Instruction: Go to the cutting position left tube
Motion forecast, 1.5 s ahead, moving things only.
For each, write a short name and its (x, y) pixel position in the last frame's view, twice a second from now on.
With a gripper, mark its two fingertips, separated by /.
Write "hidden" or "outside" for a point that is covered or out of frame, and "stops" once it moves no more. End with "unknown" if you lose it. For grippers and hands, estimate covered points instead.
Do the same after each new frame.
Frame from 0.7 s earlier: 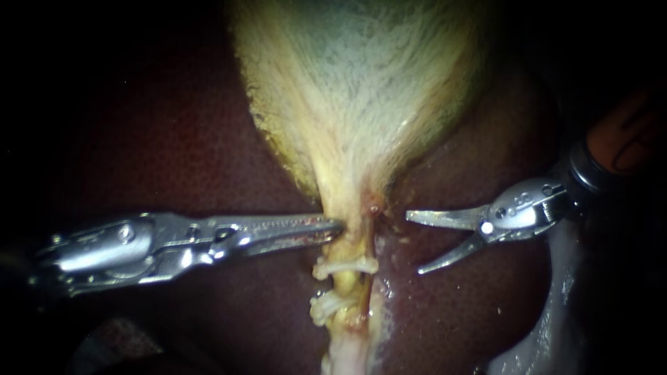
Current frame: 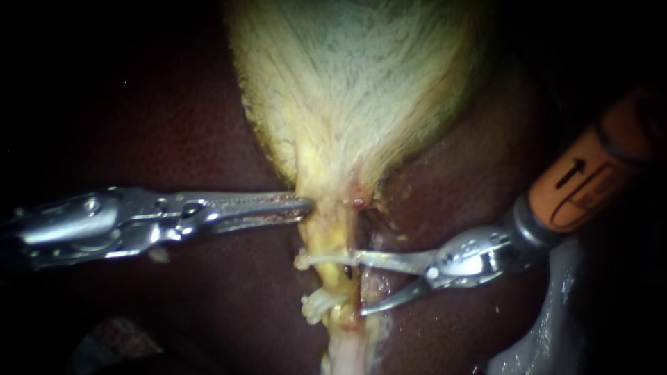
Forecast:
right gripper: (349, 255)/(361, 312) (333, 269)/(339, 321) (335, 262)/(340, 311) (320, 274)/(313, 324)

